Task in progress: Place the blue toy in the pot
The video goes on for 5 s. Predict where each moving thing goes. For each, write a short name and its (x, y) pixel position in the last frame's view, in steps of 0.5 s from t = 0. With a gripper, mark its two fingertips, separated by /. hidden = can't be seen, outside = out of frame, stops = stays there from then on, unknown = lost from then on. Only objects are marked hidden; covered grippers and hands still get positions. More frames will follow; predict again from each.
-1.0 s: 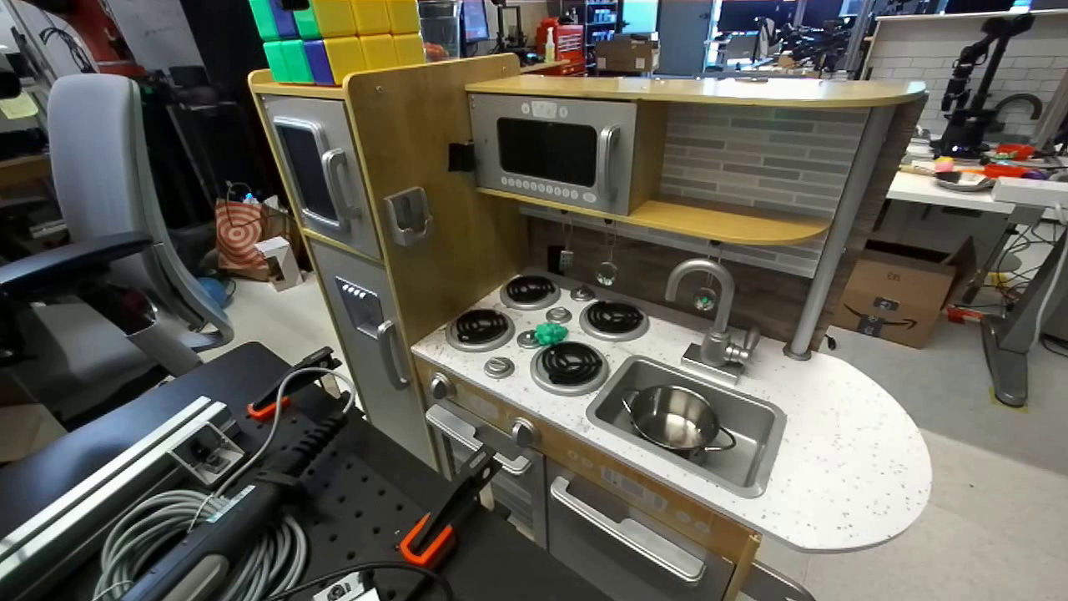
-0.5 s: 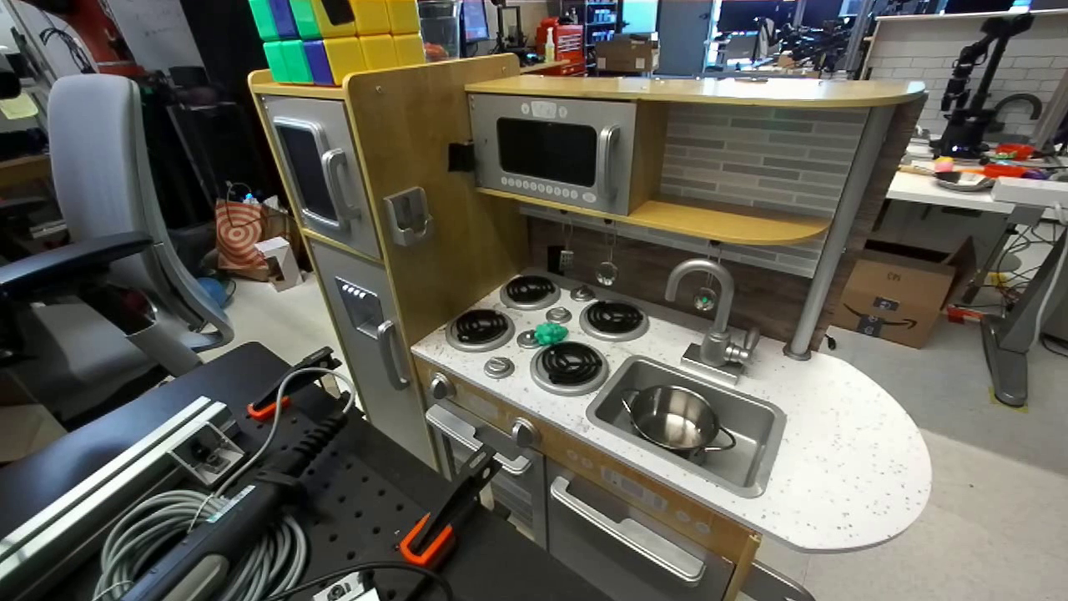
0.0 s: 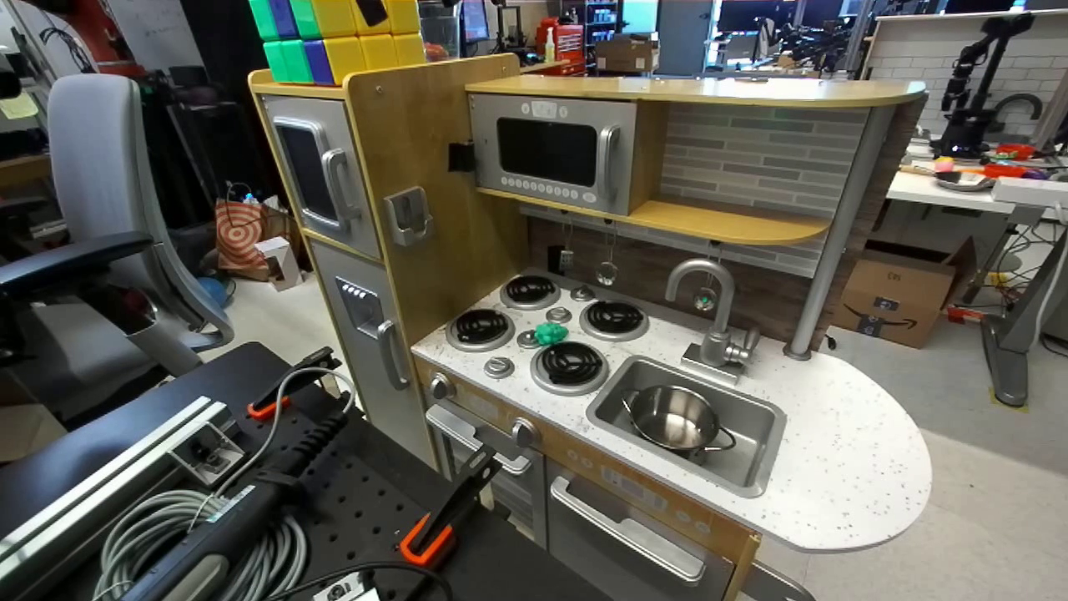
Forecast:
gripper: (456, 3)/(385, 22) (502, 134)/(446, 129) (570, 190)/(522, 179) (577, 213)/(531, 202) (574, 230)/(528, 218) (569, 270)/(526, 255) (564, 295)/(527, 282) (576, 324)/(541, 314) (578, 330)/(543, 319) (570, 337)/(541, 328) (566, 336)/(550, 330)

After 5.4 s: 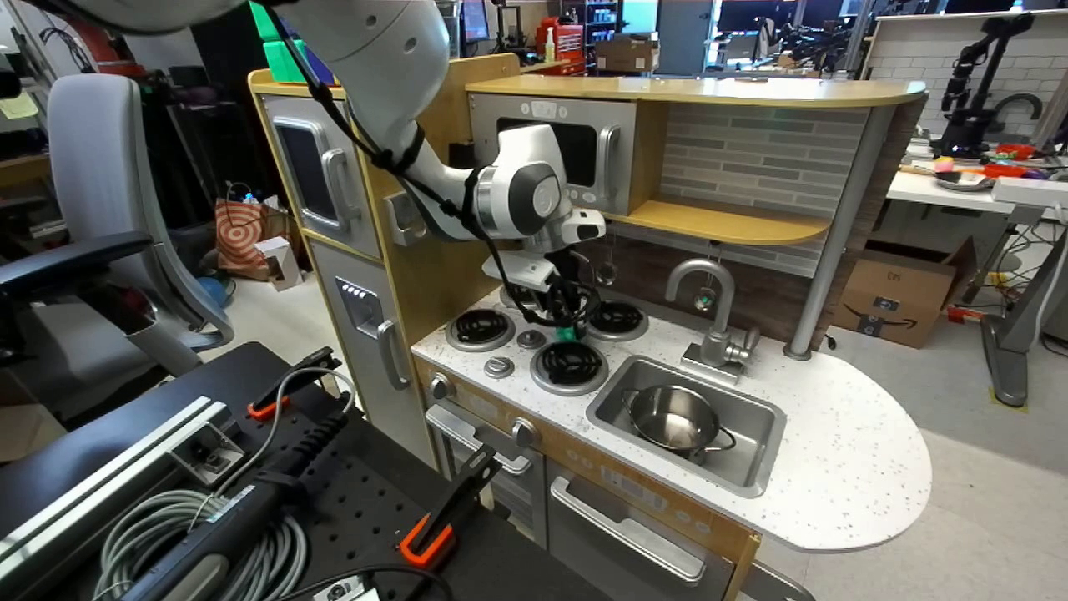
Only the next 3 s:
teal toy: (564, 329) (625, 347) (657, 365) (654, 381) (663, 390) (661, 416) (662, 432)
gripper: (581, 336)/(564, 330) (626, 359)/(609, 349) (670, 380)/(655, 363) (656, 393)/(646, 377) (667, 399)/(660, 382) (662, 423)/(657, 406) (670, 414)/(665, 393)

